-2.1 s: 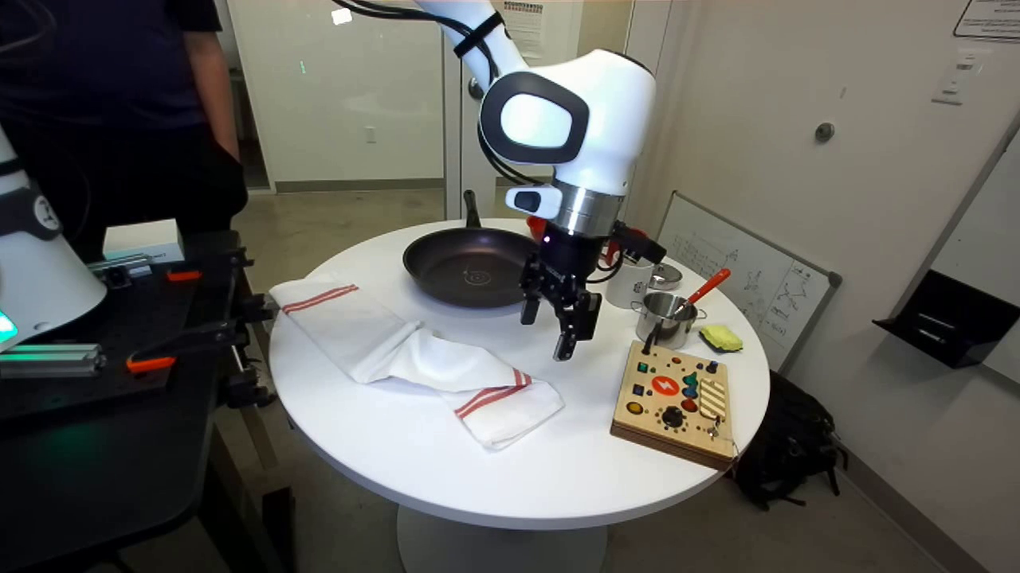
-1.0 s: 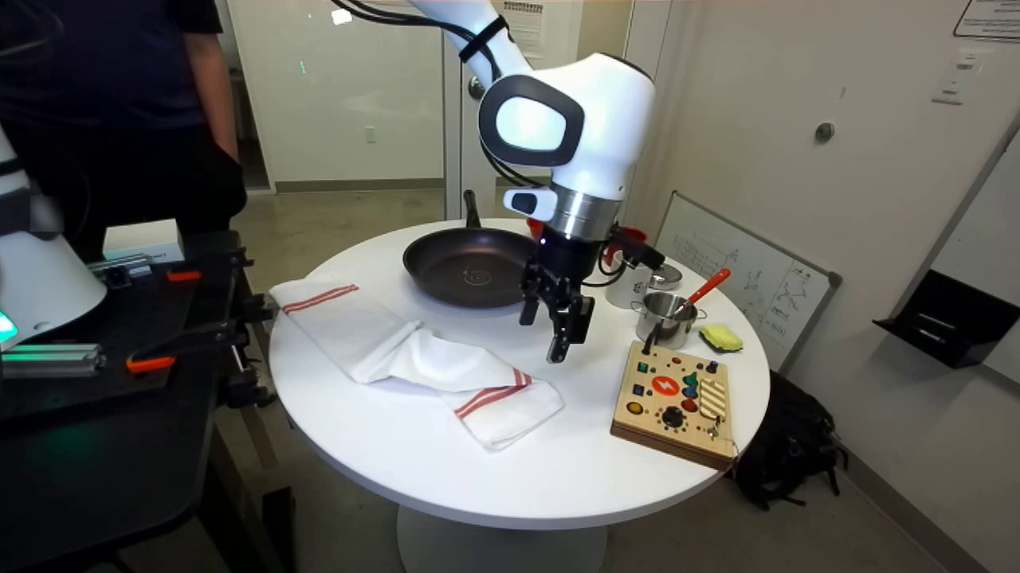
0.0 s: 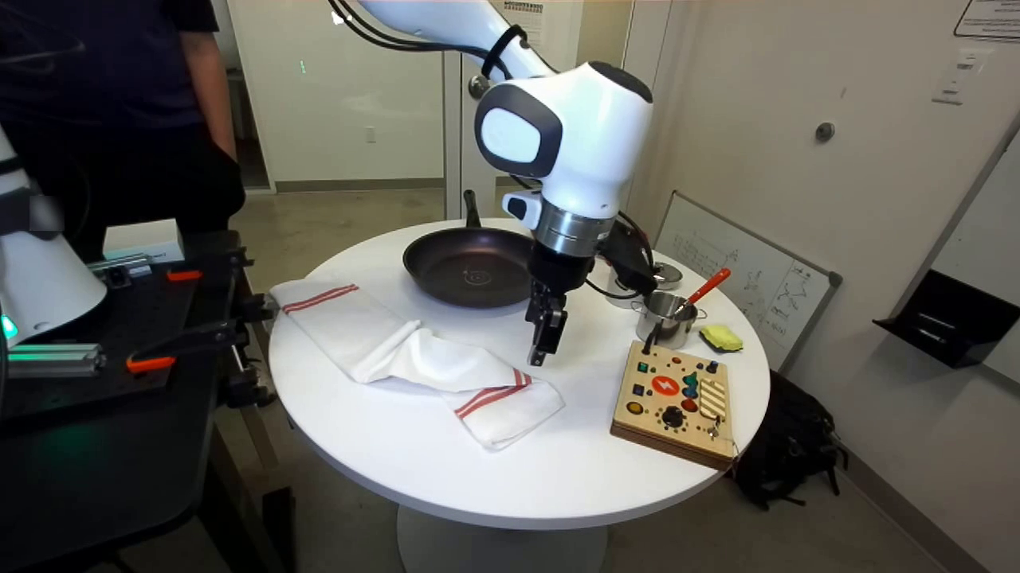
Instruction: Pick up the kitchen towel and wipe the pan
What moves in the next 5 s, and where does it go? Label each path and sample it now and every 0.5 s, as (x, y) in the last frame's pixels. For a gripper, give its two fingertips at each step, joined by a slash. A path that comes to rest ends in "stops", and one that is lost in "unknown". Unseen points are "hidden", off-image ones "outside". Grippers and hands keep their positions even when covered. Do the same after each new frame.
gripper: (530, 325)/(533, 364) (529, 327)/(528, 366) (526, 344)/(520, 385) (523, 325)/(517, 367) (525, 318)/(522, 359) (521, 348)/(516, 389) (520, 348)/(514, 390) (514, 351)/(507, 393) (513, 352)/(507, 389) (509, 371)/(506, 385) (519, 376)/(519, 378)

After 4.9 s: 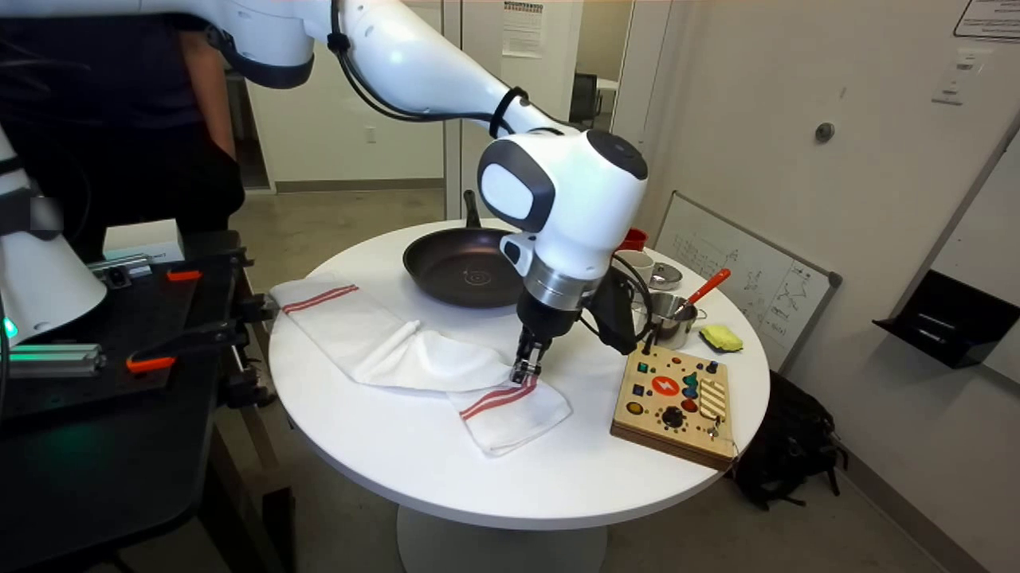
white towel with red stripes: (422, 363) (435, 350) (447, 339) (449, 339) (451, 339) (451, 344) (451, 349) (450, 352) (445, 347) (439, 342) (430, 334)
gripper: (513, 380)/(512, 381) (542, 354)/(542, 356) (558, 327)/(558, 329) (557, 329)/(558, 331) (560, 323)/(561, 325) (566, 324)/(567, 326) (553, 328)/(553, 331) (544, 339)/(543, 341) (526, 323)/(526, 324) (521, 306)/(520, 307) (498, 273)/(498, 274)

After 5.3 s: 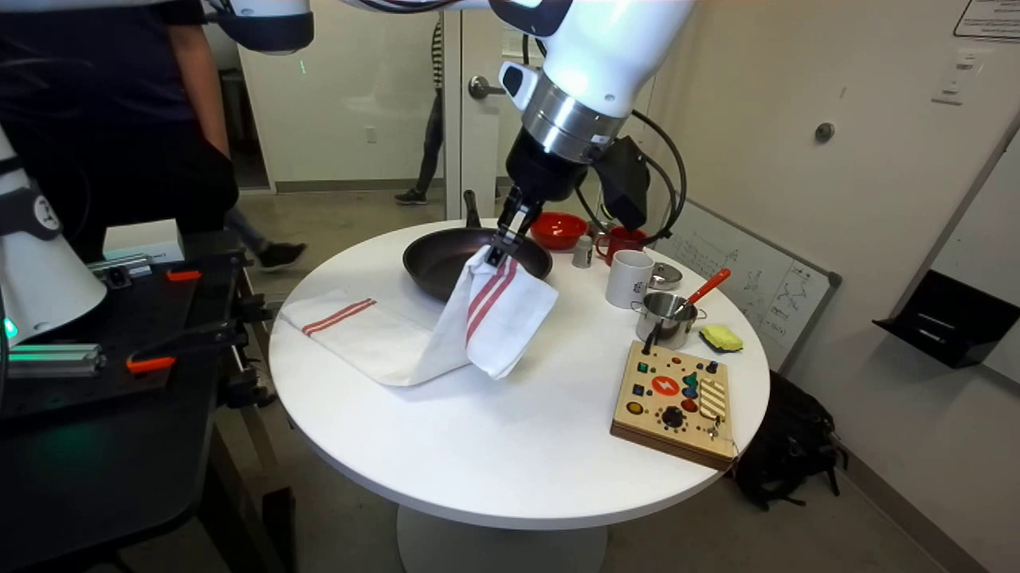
white towel with red stripes: (424, 329) (418, 334) (413, 352) (408, 371) (402, 366) (396, 358) (387, 352) (383, 347) (384, 345) (384, 344) (378, 339)
gripper: (487, 264)/(487, 265) (478, 276)/(477, 278) (463, 317)/(463, 319) (446, 350)/(446, 352) (426, 357)/(426, 358) (408, 330)/(409, 332) (379, 308)/(380, 310) (376, 300)/(377, 302) (389, 299)/(390, 301) (385, 293)/(386, 295) (360, 286)/(361, 287)

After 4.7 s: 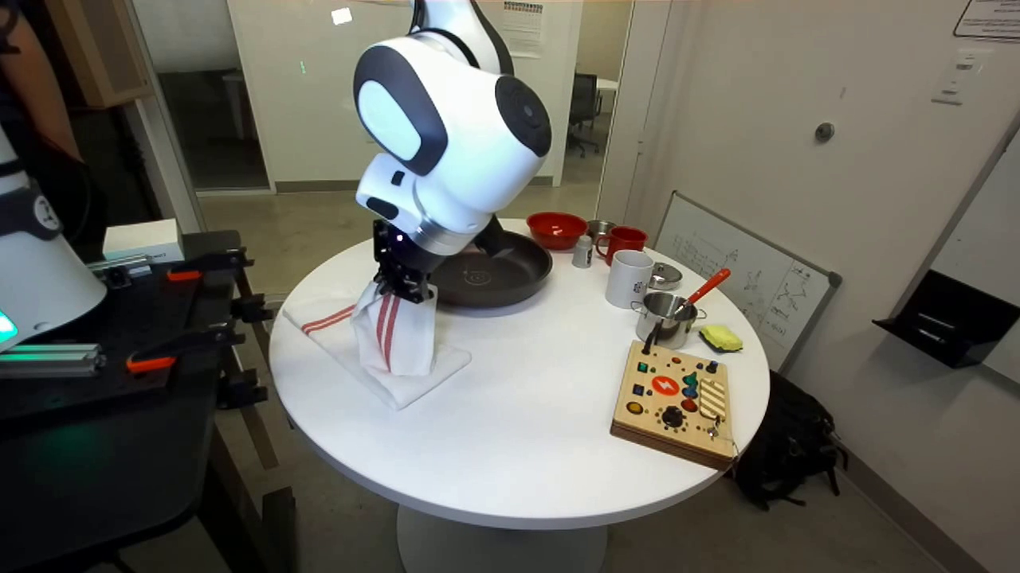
white towel with red stripes: (381, 342) (376, 338) (373, 339) (364, 331) (355, 323) (342, 315) (330, 312) stops
gripper: (378, 291)/(379, 293) (356, 282)/(357, 284) (341, 293)/(343, 294) (336, 291)/(337, 292) (317, 270)/(318, 271) (288, 262)/(289, 263) (268, 253)/(270, 255) (269, 253)/(270, 254) (269, 252)/(270, 254) (270, 253)/(271, 255) (265, 246)/(266, 247)

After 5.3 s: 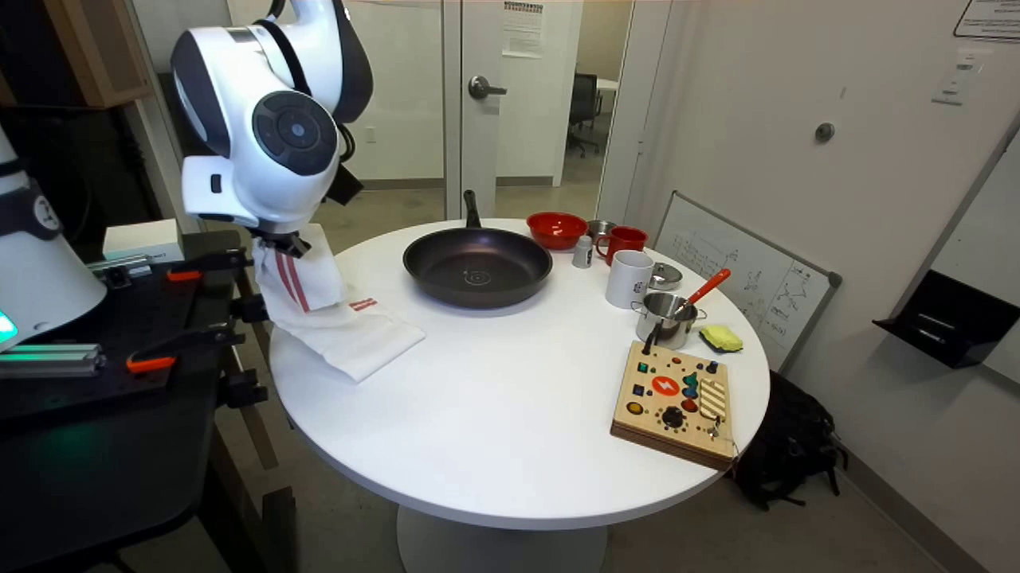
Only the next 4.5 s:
gripper: (258, 238)/(266, 244) (243, 215)/(277, 246) (268, 231)/(314, 271) (331, 300)/(385, 335) (312, 378)/(389, 407) (327, 379)/(407, 393) (357, 383)/(424, 376) (392, 393)/(440, 364) (392, 397)/(440, 366) (433, 403)/(464, 354)

